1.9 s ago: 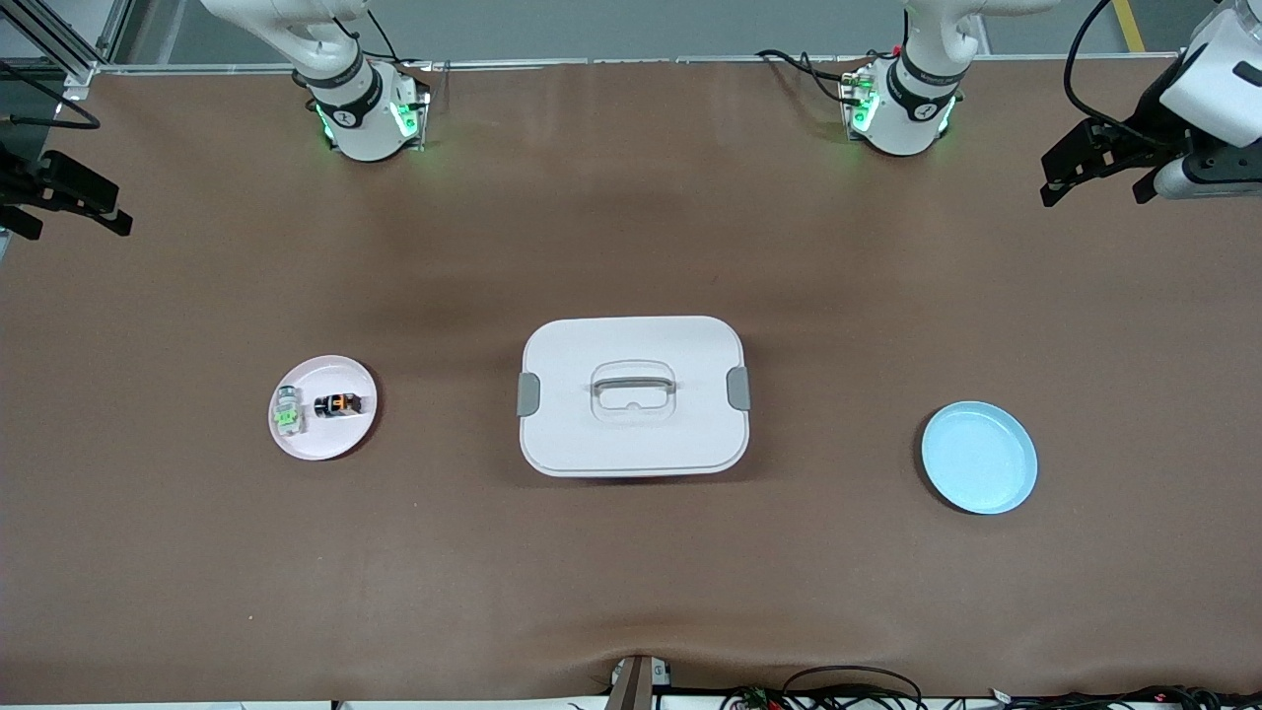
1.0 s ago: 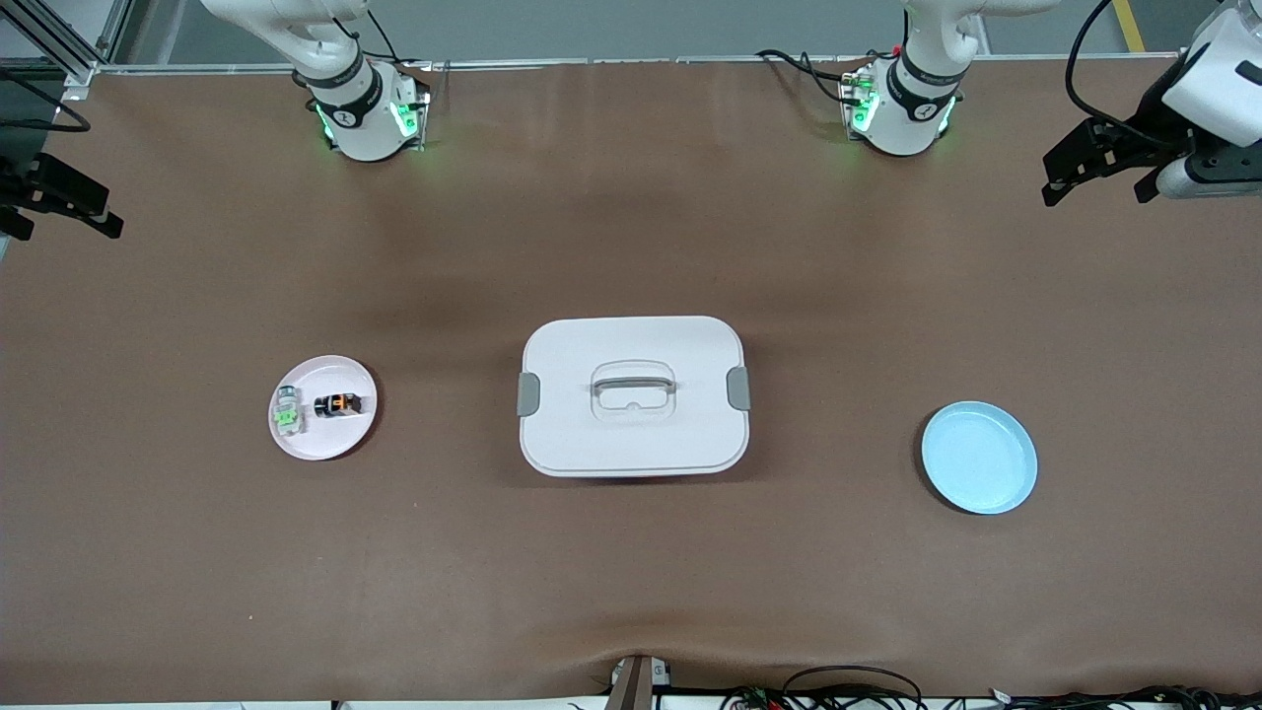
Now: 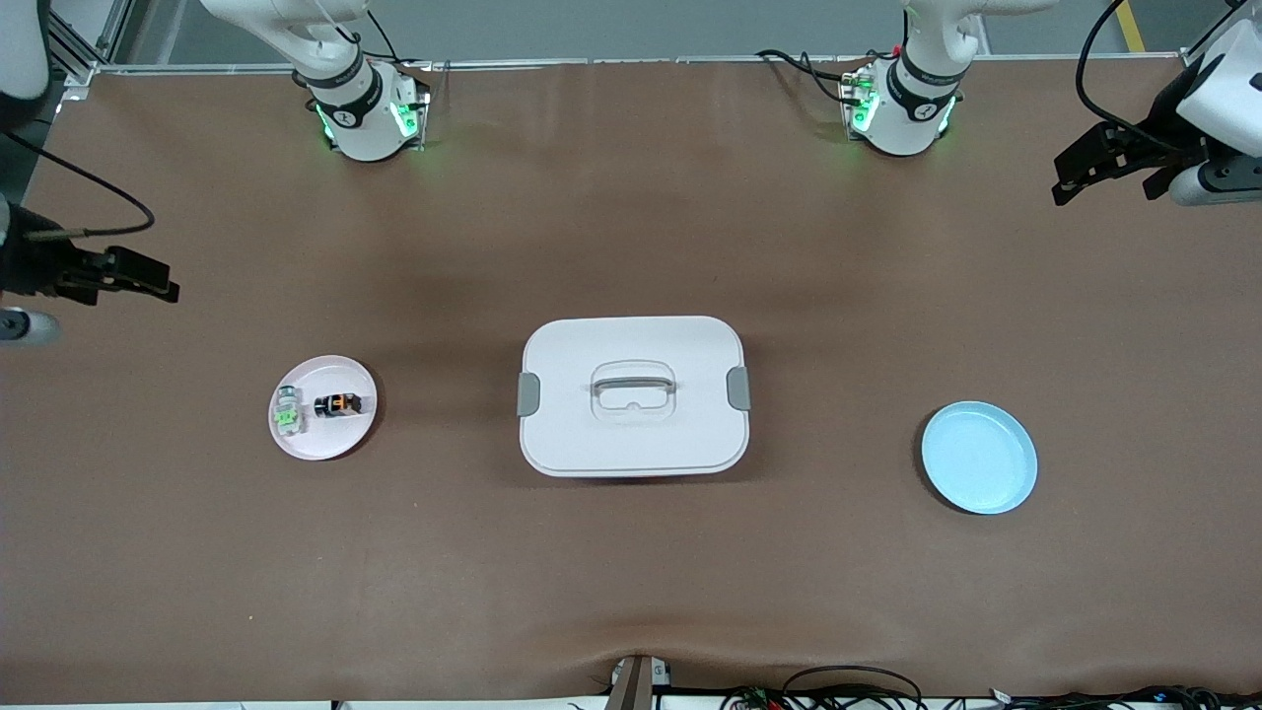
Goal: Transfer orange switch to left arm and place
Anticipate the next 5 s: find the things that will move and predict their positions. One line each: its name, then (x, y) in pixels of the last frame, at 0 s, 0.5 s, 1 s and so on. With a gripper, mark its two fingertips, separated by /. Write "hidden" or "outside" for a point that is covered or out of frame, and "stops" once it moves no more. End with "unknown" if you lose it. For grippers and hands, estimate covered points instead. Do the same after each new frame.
robot's right gripper: (99, 297)/(174, 295) (153, 339)/(219, 338) (208, 363)/(266, 366) (258, 381)/(312, 384) (284, 399)/(336, 401) (299, 408)/(348, 410) (310, 410)/(359, 410) (313, 405)/(362, 406) (315, 403)/(363, 404) (323, 402)/(359, 402) (314, 395)/(350, 396)

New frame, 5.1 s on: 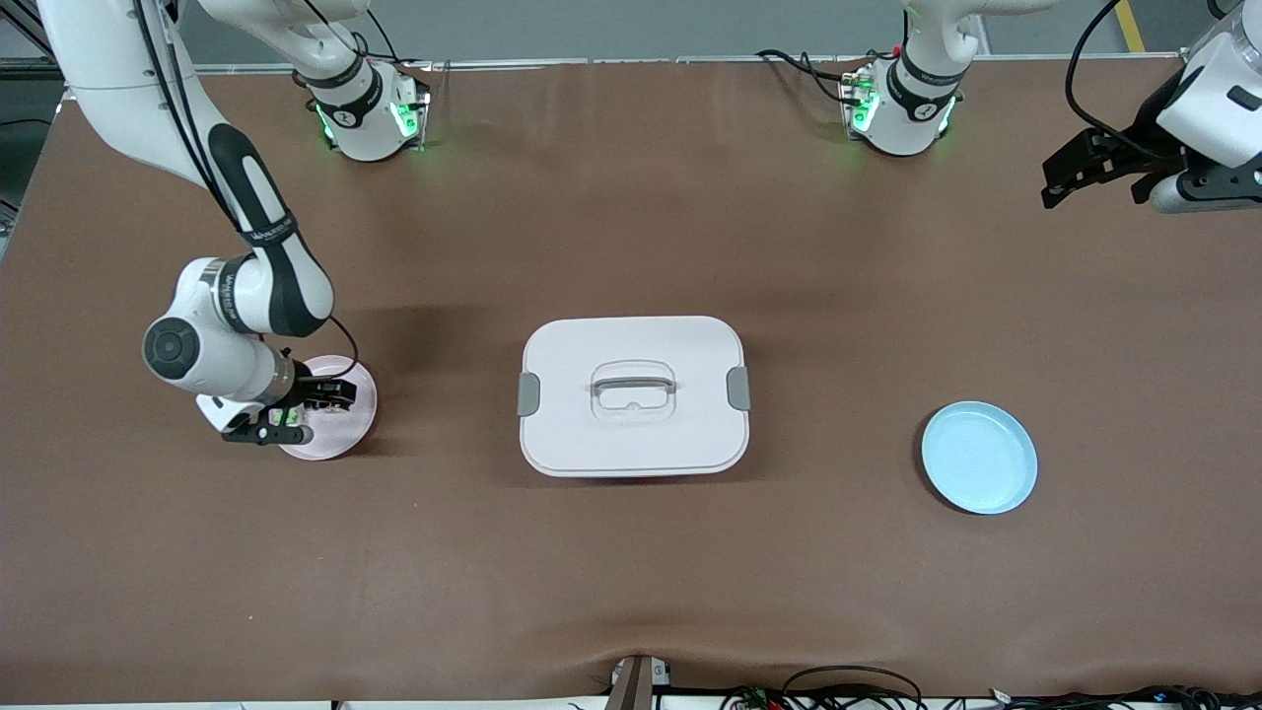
orange and black switch: (335, 396) (323, 404) (344, 401) (412, 383) (484, 358) (537, 335) (594, 316) (669, 301) (731, 311) (748, 300) (759, 290)
robot's left gripper: (1049, 201)/(1130, 197) (1048, 201)/(1130, 197) (1049, 200)/(1130, 196) (1048, 200)/(1130, 196) (1046, 199)/(1128, 195) (984, 182)/(1056, 190) (880, 185)/(944, 203) (807, 180)/(858, 204) (760, 202)/(802, 223) (784, 237)/(821, 256) (777, 254)/(805, 268)
robot's right gripper: (311, 397)/(348, 398) (300, 395)/(337, 402) (325, 378)/(356, 398) (401, 355)/(428, 388) (478, 324)/(501, 364) (534, 298)/(552, 345) (598, 278)/(609, 328) (676, 270)/(681, 320) (736, 283)/(740, 331) (751, 271)/(754, 318) (762, 260)/(765, 308)

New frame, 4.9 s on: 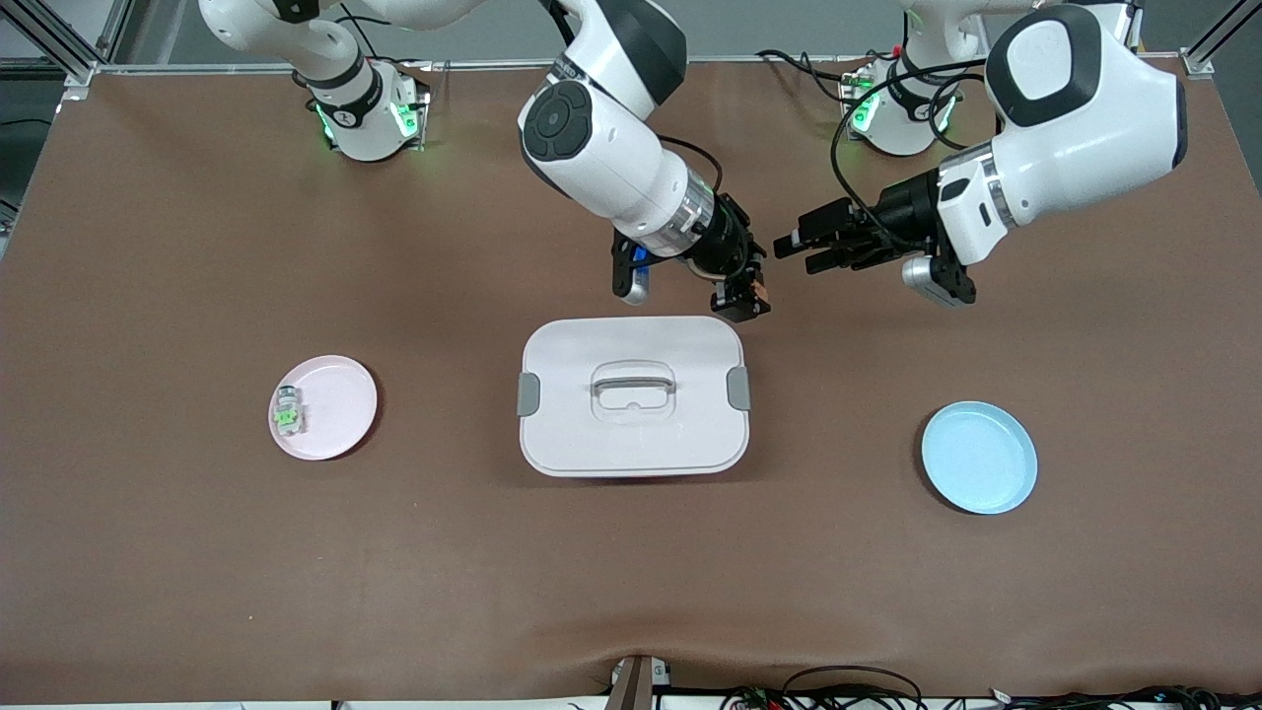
orange and black switch: (757, 292) (763, 284) (764, 282) (765, 281) (792, 287) (840, 300) (889, 313) (940, 328) (980, 348) (992, 377) (988, 408)
robot's left gripper: (778, 250)/(807, 265) (766, 266)/(792, 278) (745, 262)/(770, 274) (750, 270)/(764, 277) (752, 271)/(768, 278) (781, 285)/(799, 292) (862, 300)/(885, 306) (926, 314)/(950, 322) (977, 328)/(998, 342) (991, 365)/(1008, 384) (990, 404)/(998, 426)
robot's right gripper: (760, 261)/(764, 309) (771, 254)/(774, 303) (775, 254)/(779, 302) (775, 256)/(778, 303) (778, 252)/(781, 312) (776, 252)/(779, 315) (733, 265)/(758, 320) (651, 298)/(702, 333) (554, 352)/(622, 355) (459, 380)/(530, 367) (292, 392)/(368, 380)

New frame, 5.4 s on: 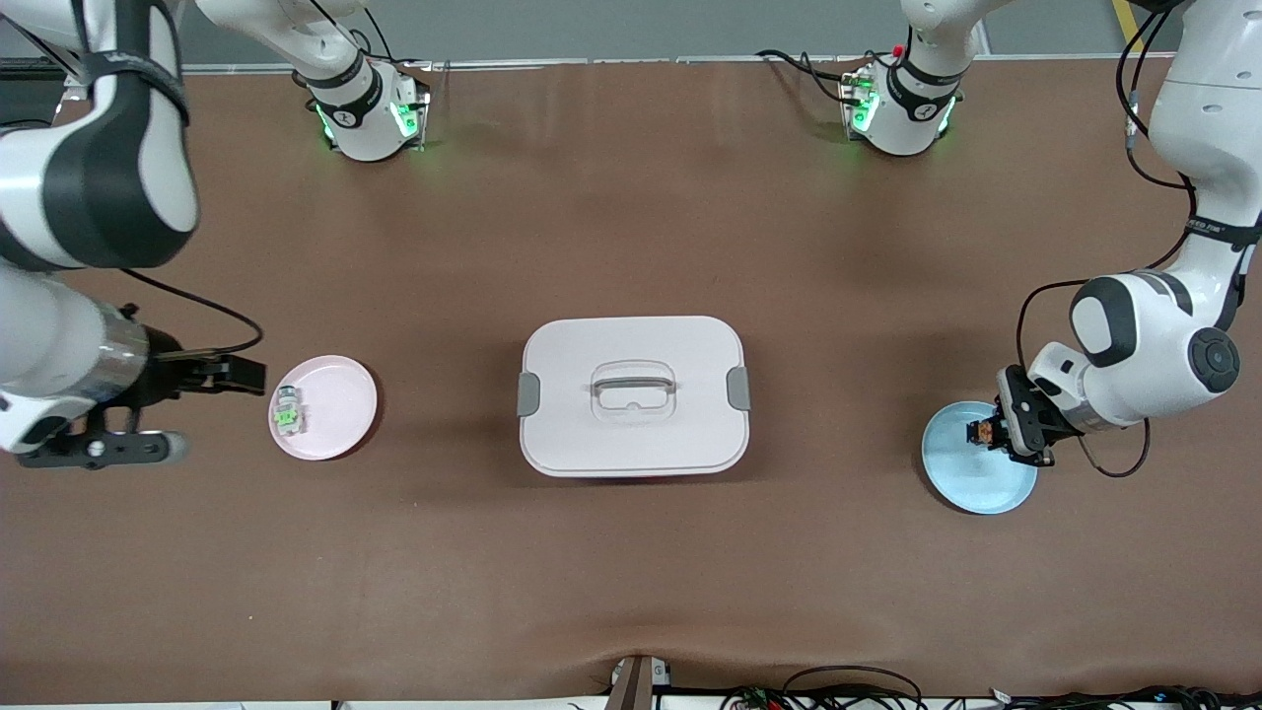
robot's left gripper: (989, 425)/(994, 447) (983, 435)/(988, 457) (991, 433)/(1008, 478) (1030, 411)/(1065, 466) (1025, 385)/(1079, 429) (1023, 368)/(1085, 389) (996, 344)/(1063, 340) (1020, 329)/(1088, 316) (1040, 291)/(1114, 280) (1043, 221)/(1123, 211) (1043, 208)/(1123, 198)
robot's right gripper: (180, 390)/(257, 387) (111, 376)/(193, 379) (96, 374)/(179, 378) (70, 360)/(157, 365) (56, 349)/(143, 356) (54, 340)/(141, 347) (31, 334)/(110, 344) (46, 327)/(124, 334) (66, 311)/(143, 317) stops

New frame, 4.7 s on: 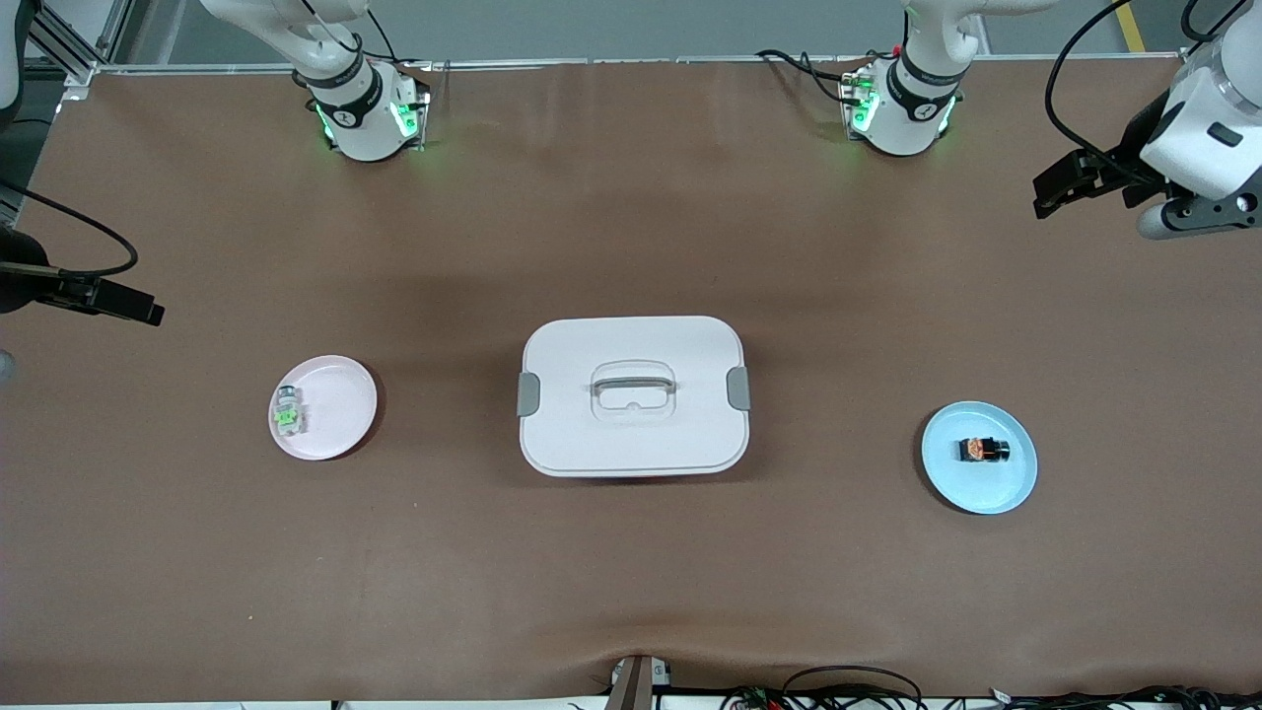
robot's left gripper: (1041, 212)/(1122, 202) (1040, 213)/(1121, 204) (1034, 210)/(1115, 202) (1045, 212)/(1128, 206) (1046, 221)/(1127, 217) (1033, 225)/(1114, 222) (1033, 225)/(1115, 222) (1043, 219)/(1126, 219) (1052, 210)/(1136, 211) (1056, 208)/(1140, 210) (1062, 219)/(1148, 220)
robot's right gripper: (80, 300)/(157, 316) (65, 304)/(146, 311) (36, 286)/(117, 294) (43, 272)/(122, 280) (40, 262)/(120, 271) (53, 250)/(129, 258) (57, 250)/(133, 258) (60, 250)/(135, 258) (57, 255)/(132, 263) stops

